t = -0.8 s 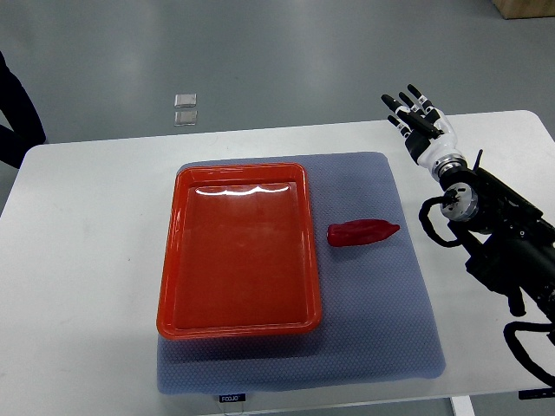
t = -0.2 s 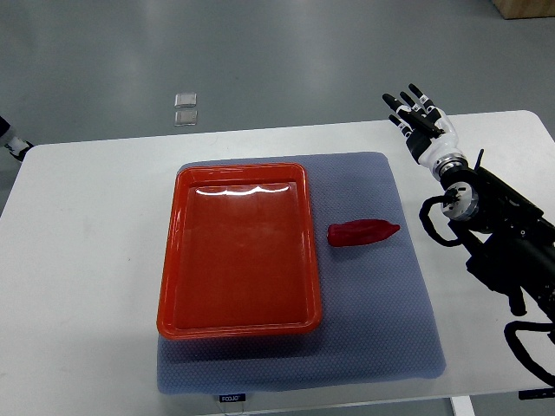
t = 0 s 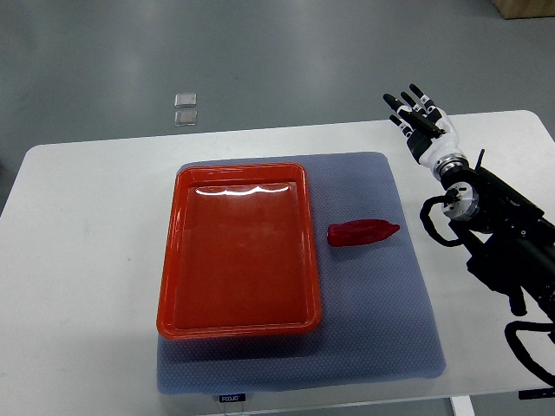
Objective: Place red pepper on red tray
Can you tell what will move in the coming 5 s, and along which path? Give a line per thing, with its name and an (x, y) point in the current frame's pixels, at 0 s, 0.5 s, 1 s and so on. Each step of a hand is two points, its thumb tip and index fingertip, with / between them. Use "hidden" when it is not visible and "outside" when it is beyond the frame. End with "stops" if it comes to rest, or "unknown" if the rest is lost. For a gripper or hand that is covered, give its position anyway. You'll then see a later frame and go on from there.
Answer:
black and white robot hand: (386, 97)/(412, 86) (386, 97)/(412, 87) (385, 92)/(412, 81) (410, 69)/(438, 52) (411, 101)/(421, 76) (405, 148)/(392, 115) (398, 194)/(362, 153) (385, 221)/(350, 178) (375, 239)/(346, 197) (379, 240)/(353, 205) (380, 240)/(352, 212)

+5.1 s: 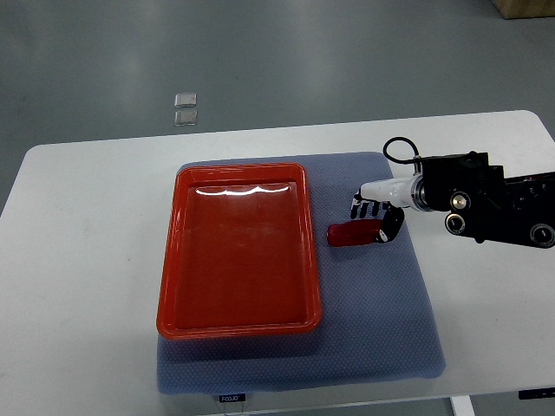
red pepper: (362, 232) (361, 234) (351, 219) (301, 192) (253, 230) (251, 239) (250, 244) stops
black and white robot hand: (378, 241)/(352, 217) (374, 242)/(351, 222) (362, 226)/(341, 208) (315, 199)/(293, 180) (268, 234)/(242, 216) (268, 243)/(231, 212) (280, 223)/(242, 179) (305, 151)/(294, 105) (337, 84)/(354, 61) (373, 75)/(386, 73) (390, 88)/(407, 85)

